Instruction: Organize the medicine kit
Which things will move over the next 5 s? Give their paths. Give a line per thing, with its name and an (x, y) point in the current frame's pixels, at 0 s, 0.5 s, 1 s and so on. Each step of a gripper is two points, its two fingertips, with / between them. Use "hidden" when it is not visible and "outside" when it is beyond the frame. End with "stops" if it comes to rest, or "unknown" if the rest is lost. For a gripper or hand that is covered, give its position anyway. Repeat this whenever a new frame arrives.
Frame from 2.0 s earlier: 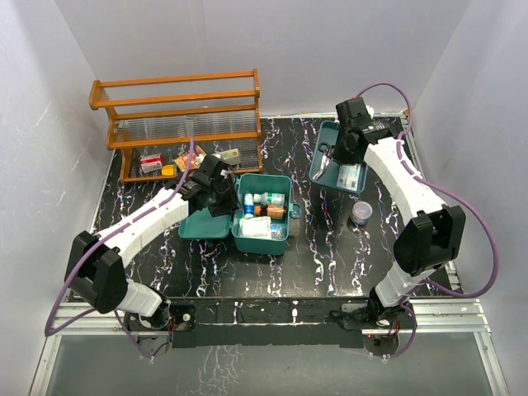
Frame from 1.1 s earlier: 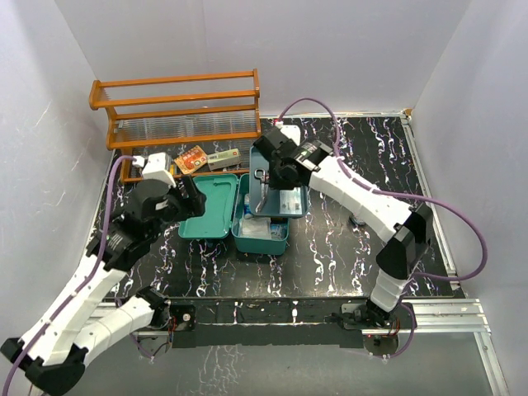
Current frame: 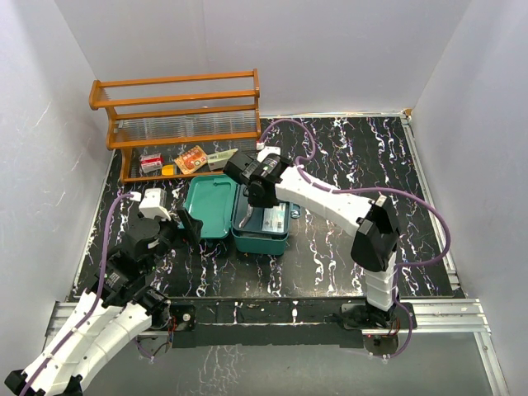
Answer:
teal medicine box with hinged lid: (237, 211) (237, 211) (237, 211) (237, 211) (237, 211) (237, 211) (237, 211) (237, 206) (240, 204) (253, 204) (261, 207)
robot's left gripper: (177, 222)/(201, 220) (176, 222)/(201, 220) (174, 222)/(201, 220) (178, 216)/(209, 213) (175, 199)/(200, 190) (181, 209)/(197, 193) (196, 211)/(205, 195) (191, 195)/(201, 183) (192, 189)/(200, 176) (221, 186)/(229, 175) (241, 184)/(249, 174)
robot's right gripper: (263, 204)/(266, 204) (263, 211)/(265, 211) (257, 208)/(269, 208) (271, 184)/(285, 185) (300, 174)/(315, 177) (299, 169)/(313, 172) (299, 170)/(313, 173) (300, 170)/(314, 173) (300, 171)/(314, 174) (301, 172)/(315, 175) (307, 167)/(321, 171)

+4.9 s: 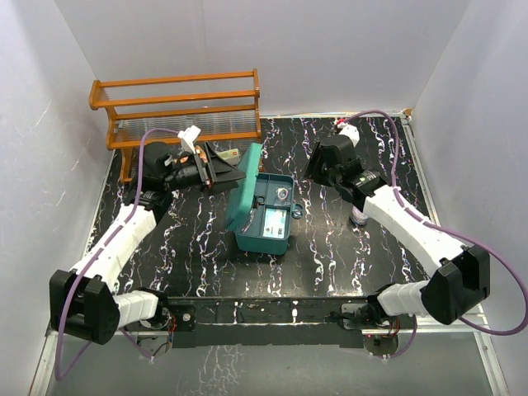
teal medicine box with hinged lid: (261, 206) (264, 210) (265, 211) (247, 213) stops
robot's left gripper: (238, 184)/(246, 174) (237, 187)/(250, 177) (225, 201)/(244, 192) (217, 205)/(234, 197) (214, 209)/(231, 200) (215, 210)/(233, 201) stops
robot's right gripper: (306, 168)/(320, 172) (303, 171)/(319, 175) (289, 189)/(297, 191) (276, 191)/(279, 192) (269, 194)/(287, 200) (265, 200)/(286, 208) (262, 204)/(277, 212) (268, 203)/(282, 210) (267, 204)/(278, 209) (269, 203)/(278, 207) (270, 202)/(275, 204)

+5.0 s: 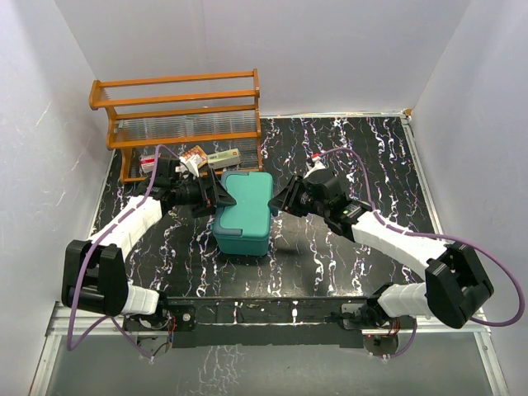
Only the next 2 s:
robot's left gripper: (218, 212)/(235, 202) (218, 212)/(235, 202) (218, 211)/(235, 201) (197, 200)/(221, 191) (156, 183)/(187, 177)
robot's right gripper: (269, 202)/(275, 205) (263, 204)/(276, 208) (260, 203)/(273, 207) (276, 190)/(293, 195) (332, 177)/(363, 182)

